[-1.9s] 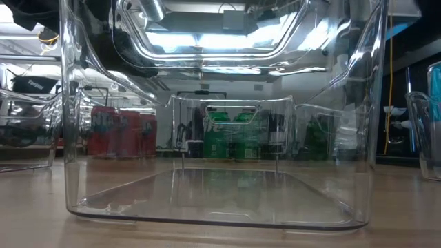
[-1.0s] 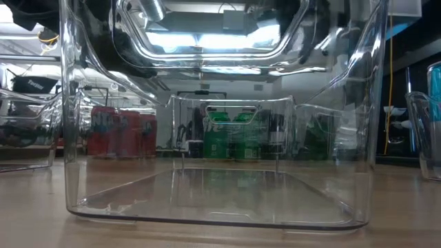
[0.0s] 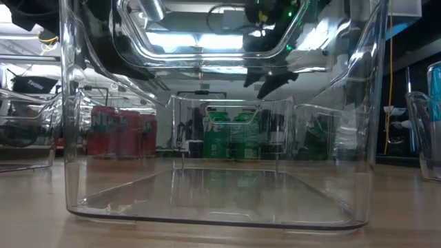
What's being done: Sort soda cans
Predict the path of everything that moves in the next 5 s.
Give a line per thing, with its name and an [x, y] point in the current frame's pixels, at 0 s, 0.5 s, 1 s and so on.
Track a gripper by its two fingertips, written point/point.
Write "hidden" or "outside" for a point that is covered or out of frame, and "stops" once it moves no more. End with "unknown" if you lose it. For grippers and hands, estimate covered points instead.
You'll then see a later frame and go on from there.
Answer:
green Sprite can: [247, 136] [247, 136] [247, 136] [248, 136] [248, 133] [246, 119] [243, 105] [243, 75] [245, 52] [253, 68] [260, 101]
robot's right gripper: [256, 98]/[244, 86] [252, 120]/[239, 109] [252, 129]/[239, 119] [253, 138]/[237, 129] [250, 146]/[234, 136] [250, 144]/[237, 136] [245, 113]/[228, 108] [243, 71]/[221, 69] [253, 48]/[222, 49] [260, 71]/[225, 73] [266, 106]/[230, 103]

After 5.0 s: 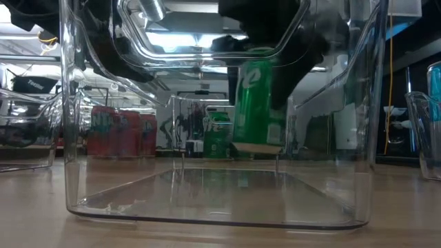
green Sprite can: [260, 101] [261, 123] stops
robot's right gripper: [266, 106]/[230, 103] [267, 129]/[230, 123] [262, 111]/[219, 106] [240, 64]/[206, 57] [230, 80]/[204, 65] [228, 92]/[207, 78] [225, 105]/[204, 91] [227, 117]/[205, 105] [226, 133]/[204, 121] [225, 136]/[202, 124] [231, 137]/[206, 128]

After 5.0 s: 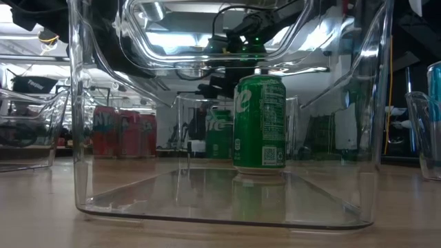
green Sprite can: [220, 135] [220, 134] [216, 134] [217, 134] [219, 134] [223, 105] [221, 61] [209, 30] [207, 61] [205, 75] [203, 77]
robot's right gripper: [231, 137]/[206, 128] [229, 134]/[203, 125] [227, 134]/[198, 124] [228, 136]/[200, 127] [228, 133]/[202, 124] [234, 104]/[209, 96] [234, 66]/[206, 54] [228, 32]/[194, 16] [224, 60]/[187, 46] [222, 78]/[184, 64] [222, 80]/[182, 65]

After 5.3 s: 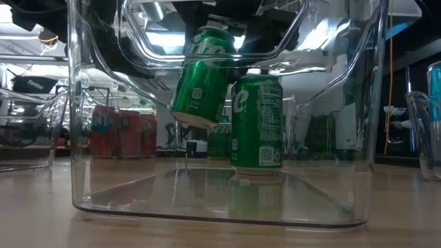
green Sprite can: [203, 77] [202, 82] [200, 90] [196, 93] [192, 95] [188, 96] [186, 107] [189, 122] stops
clear plastic bin: [225, 114] [224, 114] [216, 114] [216, 114] [212, 114] [209, 114] stops
robot's right gripper: [222, 80]/[182, 65] [217, 75]/[189, 73] [210, 87]/[189, 84] [202, 94]/[181, 90] [201, 95]/[179, 90] [191, 76]/[175, 77] [184, 101]/[171, 102] [189, 104]/[170, 102] [202, 56]/[182, 57] [248, 69]/[227, 61] [241, 86]/[225, 78]

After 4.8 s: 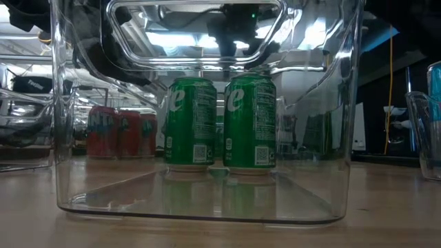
green Sprite can: hidden hidden hidden hidden hidden hidden hidden hidden hidden [240, 70] [241, 26]
robot's right gripper: [243, 80]/[225, 71] [249, 92]/[234, 85] [245, 102]/[233, 97] [242, 105]/[229, 100] [244, 115]/[232, 112] [246, 127]/[234, 124] [248, 144]/[236, 141] [245, 138]/[235, 135] [248, 112]/[234, 110] [244, 70]/[224, 68] [257, 29]/[226, 31]

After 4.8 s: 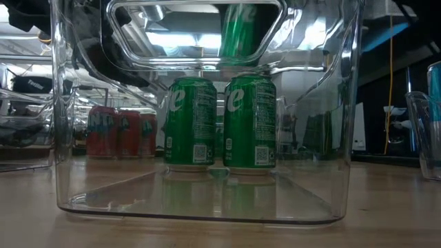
green Sprite can: [239, 36] [243, 11] [240, 11] [239, 53] [240, 102] [243, 113] stops
robot's right gripper: [251, 44]/[225, 44] [271, 5]/[232, 10] outside [263, 55]/[205, 59] [262, 122]/[204, 121] [279, 119]/[211, 118] [274, 72]/[209, 71] [247, 51]/[207, 39] [242, 74]/[214, 63] [235, 85]/[216, 74] [222, 86]/[209, 74]

